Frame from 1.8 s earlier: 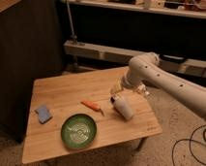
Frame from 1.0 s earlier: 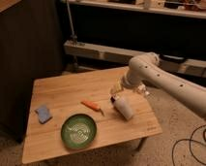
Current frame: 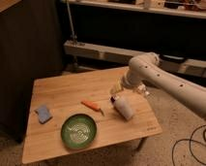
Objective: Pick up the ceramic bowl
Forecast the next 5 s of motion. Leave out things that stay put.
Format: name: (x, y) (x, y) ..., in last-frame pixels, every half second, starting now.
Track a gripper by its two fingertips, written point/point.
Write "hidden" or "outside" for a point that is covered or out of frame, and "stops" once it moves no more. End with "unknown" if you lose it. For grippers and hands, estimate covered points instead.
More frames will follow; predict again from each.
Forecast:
robot's right gripper: (131, 91)/(112, 94) (131, 91)/(112, 94) (125, 98)/(106, 101) (116, 109)/(98, 113) (111, 114)/(95, 117) (105, 119)/(87, 124) (100, 119)/(87, 123) (98, 120)/(85, 125) (97, 121)/(86, 125) (92, 124)/(90, 125) (91, 125)/(90, 126)

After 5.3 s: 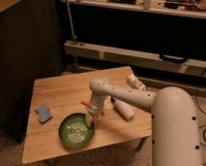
robot's right gripper: (92, 125)/(90, 125) (92, 125)/(90, 125) (94, 124)/(88, 127) (99, 122)/(83, 128) (99, 121)/(83, 128) (99, 121)/(83, 128) (99, 121)/(83, 128) (99, 121)/(83, 128) (99, 121)/(83, 128) (99, 121)/(83, 128) (100, 118)/(83, 125)

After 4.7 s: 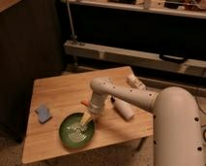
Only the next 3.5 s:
green ceramic bowl: (77, 130) (77, 130) (77, 130) (77, 130) (77, 130) (75, 131) (71, 131) (68, 131)
robot's right gripper: (99, 121)/(83, 128) (99, 118)/(83, 125) (98, 118)/(81, 125) (96, 118)/(79, 126) (92, 122)/(83, 126) (88, 123)/(87, 123) (86, 121)/(85, 122) (83, 121)/(82, 121)

